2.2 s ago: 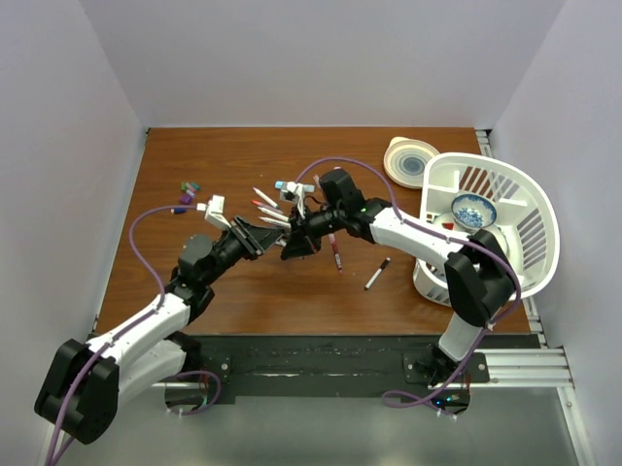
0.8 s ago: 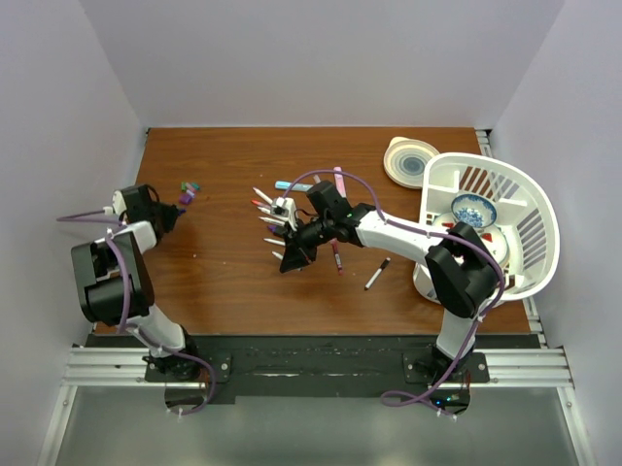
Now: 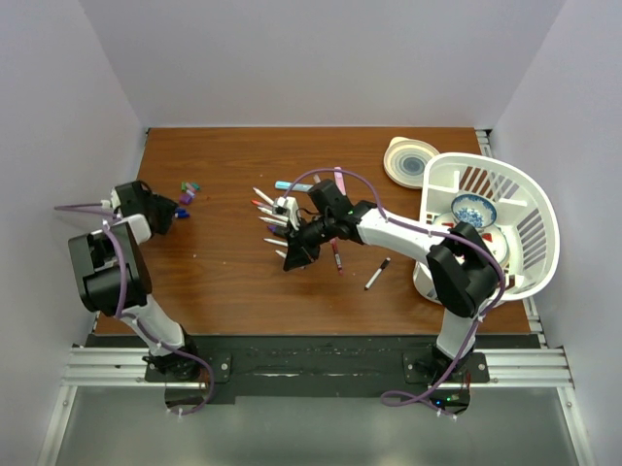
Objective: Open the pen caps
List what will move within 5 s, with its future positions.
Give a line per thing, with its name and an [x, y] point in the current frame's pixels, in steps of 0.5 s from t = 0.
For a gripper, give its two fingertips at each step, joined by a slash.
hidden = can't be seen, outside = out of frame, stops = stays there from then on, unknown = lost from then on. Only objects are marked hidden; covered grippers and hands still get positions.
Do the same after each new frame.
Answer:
white marker: [290, 260] [290, 254] [282, 257] [285, 247] stops
clear pen cap: hidden hidden hidden hidden [330, 233] hidden hidden [327, 237] [326, 229] [314, 228] [310, 237]
robot's left gripper: [170, 220]/[176, 205] [175, 207]/[194, 194] [178, 214]/[202, 204] [171, 217]/[197, 206] [172, 216]/[199, 205] [194, 220]/[216, 213] [204, 219]/[221, 214] [208, 216]/[225, 213] [240, 227]/[252, 226] [285, 242]/[297, 232] [307, 233]/[315, 224]
robot's right gripper: [285, 267]/[285, 266] [294, 256]/[295, 254] [281, 257]/[282, 252] [281, 247]/[284, 240] [284, 245]/[292, 225] [315, 262]/[327, 239] [334, 247]/[344, 237] [335, 251]/[340, 247] [338, 245]/[339, 245] [323, 245]/[323, 244] [319, 248]/[319, 248]

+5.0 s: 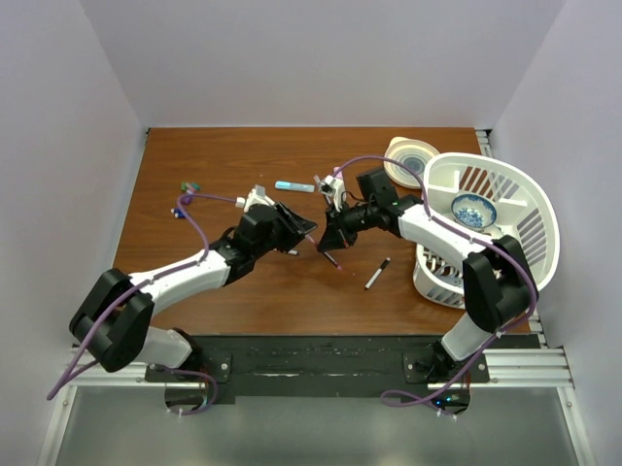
red pen: [323, 249] [325, 249] [327, 244] [322, 246] [321, 251] [321, 254] [316, 258] [301, 267] [292, 264] [289, 255] [290, 253]
clear pen cap: [310, 237] [312, 237] [316, 231] [250, 195] [199, 215] [184, 221] [181, 220] hidden hidden hidden hidden
robot's left gripper: [307, 232]/[315, 225] [311, 234]/[316, 231] [316, 226]/[318, 225] [263, 189]/[264, 188] [189, 209]/[190, 207] [181, 227]/[184, 220] [175, 224]/[182, 206] [187, 194]/[209, 186] [159, 209]/[189, 198] [159, 212]/[190, 201] [165, 217]/[196, 205]
robot's right gripper: [319, 248]/[319, 247] [321, 246]/[321, 246] [317, 252]/[322, 244] [312, 255]/[313, 254] [313, 263]/[313, 262] [314, 264]/[314, 263] [315, 267]/[315, 266] [302, 277]/[302, 275] [292, 267]/[292, 261] [293, 257]/[294, 250] [294, 252]/[297, 241]

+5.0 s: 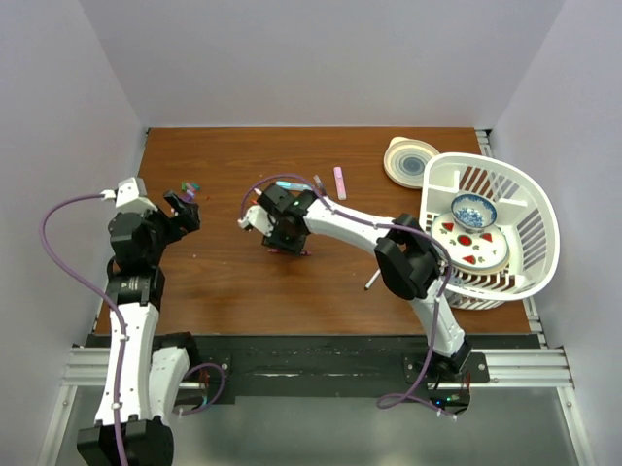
light blue highlighter: [294, 186] [294, 186] [294, 186] [294, 186] [294, 186] [295, 187] [300, 198] [299, 213] [291, 232] [290, 239] [296, 247]
light blue highlighter cap: [282, 185] [282, 185] [282, 185] [282, 185] [282, 185] [282, 186] [288, 194] [286, 207] [278, 225] [279, 230] [276, 231]
robot's left gripper: [165, 216]/[196, 205] [230, 234]/[253, 232] [256, 258]/[276, 256] [238, 252]/[263, 246] [231, 239]/[257, 233] [229, 241]/[255, 235] [235, 243]/[260, 236] [260, 237]/[277, 228] [278, 226]/[290, 216] [281, 221]/[284, 219] [291, 227]/[294, 225]
robot's right gripper: [294, 252]/[297, 241] [325, 204]/[332, 197] [316, 198]/[325, 190] [305, 195]/[314, 173] [300, 193]/[306, 176] [300, 192]/[303, 183] [305, 201]/[307, 196] [307, 208]/[310, 205] [295, 236]/[297, 233] [291, 244]/[293, 240] [288, 253]/[290, 246]

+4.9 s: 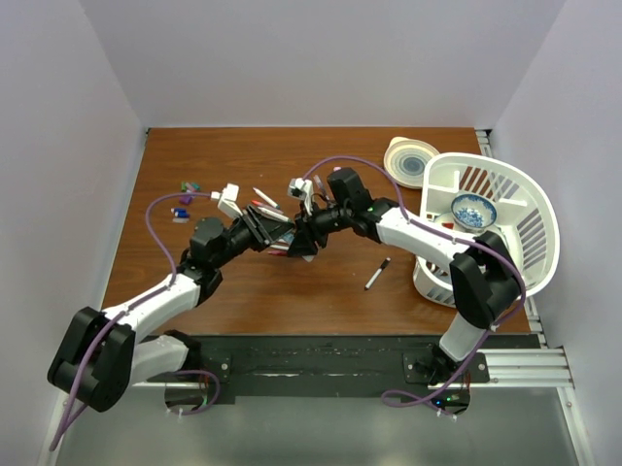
light blue highlighter: [296, 247] [293, 253] [293, 257] [295, 261] [294, 275] [296, 280] [291, 272] [290, 265] stops
light blue highlighter cap: [284, 236] [213, 198] [187, 207] [180, 232] hidden hidden hidden hidden hidden hidden [143, 228]
robot's left gripper: [291, 226]/[293, 225] [203, 176]/[206, 173] [185, 229]/[187, 224] [177, 232]/[180, 218] [165, 222]/[172, 201] [179, 224]/[194, 209] [186, 225]/[202, 213] [186, 223]/[204, 212] [188, 223]/[206, 213] [190, 221]/[208, 212] [193, 220]/[211, 212]
robot's right gripper: [287, 253]/[290, 245] [283, 260]/[285, 255] [287, 265]/[288, 260] [289, 267]/[290, 262] [290, 273]/[291, 267] [294, 288]/[295, 281] [286, 276]/[287, 269] [287, 269]/[290, 250] [301, 246]/[308, 225] [318, 195]/[329, 187] [319, 192]/[327, 187]

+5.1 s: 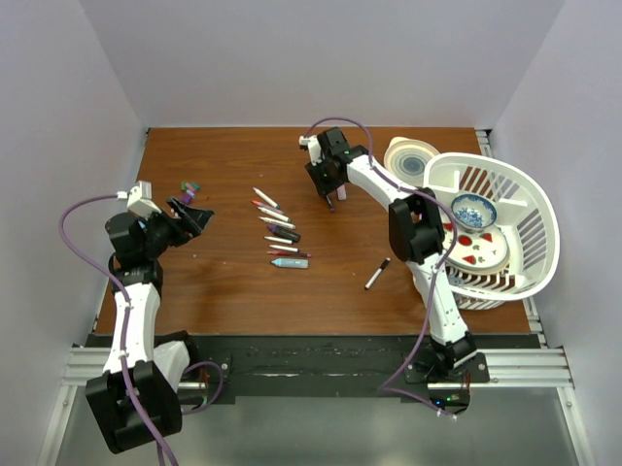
dark purple pen: [325, 193] [327, 201] [310, 218] [305, 231] [302, 234] [301, 239] [302, 238] [302, 238] [300, 242] [300, 248] [301, 253]
clear pen cap: hidden [316, 190] [295, 204] [291, 218] [287, 221] [288, 225] [289, 224] [289, 223] [216, 195] [201, 202] [197, 212]
robot's left gripper: [193, 220]/[211, 212] [208, 220]/[221, 216] [247, 223]/[256, 223] [279, 213]/[290, 210] [292, 206]/[293, 206] [293, 211]/[294, 211] [287, 214]/[298, 211] [291, 213]/[292, 213] [208, 182]/[209, 181] [195, 235]/[196, 233] [181, 233]/[183, 216]
robot's right gripper: [320, 193]/[326, 190] [326, 200]/[327, 200] [311, 218]/[311, 218] [303, 229]/[303, 229] [300, 232]/[300, 231] [292, 252]/[294, 245] [291, 252]/[291, 251] [290, 249]/[291, 248] [287, 253]/[287, 252] [289, 259]/[289, 258] [290, 259]/[290, 258]

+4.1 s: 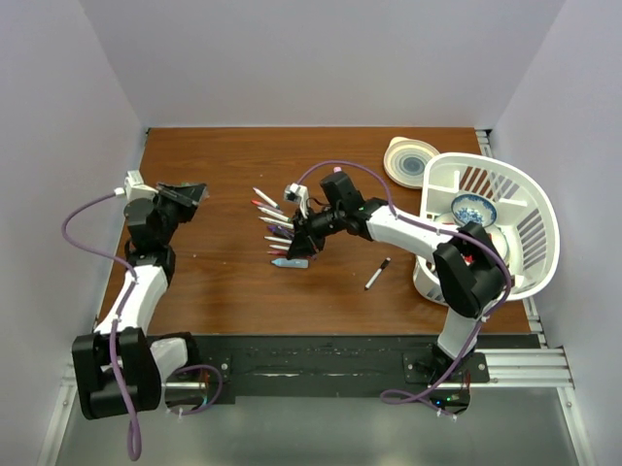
dark purple pen: [299, 244] [300, 249] [301, 254] [300, 262] [291, 281] [291, 274] stops
clear pen cap: [204, 194] [200, 204] [195, 214] [191, 223] hidden hidden hidden hidden hidden hidden hidden
robot's left gripper: [203, 187]/[203, 186] [194, 238]/[194, 236] [178, 234]/[181, 214] [177, 207]/[189, 190] [184, 213]/[204, 204] [183, 214]/[204, 205] [189, 217]/[209, 207] [200, 220]/[216, 212] [200, 220]/[217, 212] [200, 221]/[215, 212] [217, 226]/[227, 218]
robot's right gripper: [287, 256]/[288, 255] [289, 259]/[290, 258] [290, 259]/[291, 257] [296, 272]/[297, 270] [293, 282]/[294, 275] [297, 281]/[298, 267] [329, 258]/[330, 229] [356, 267]/[364, 244] [336, 206]/[357, 197] [335, 185]/[346, 181] [343, 198]/[349, 195]

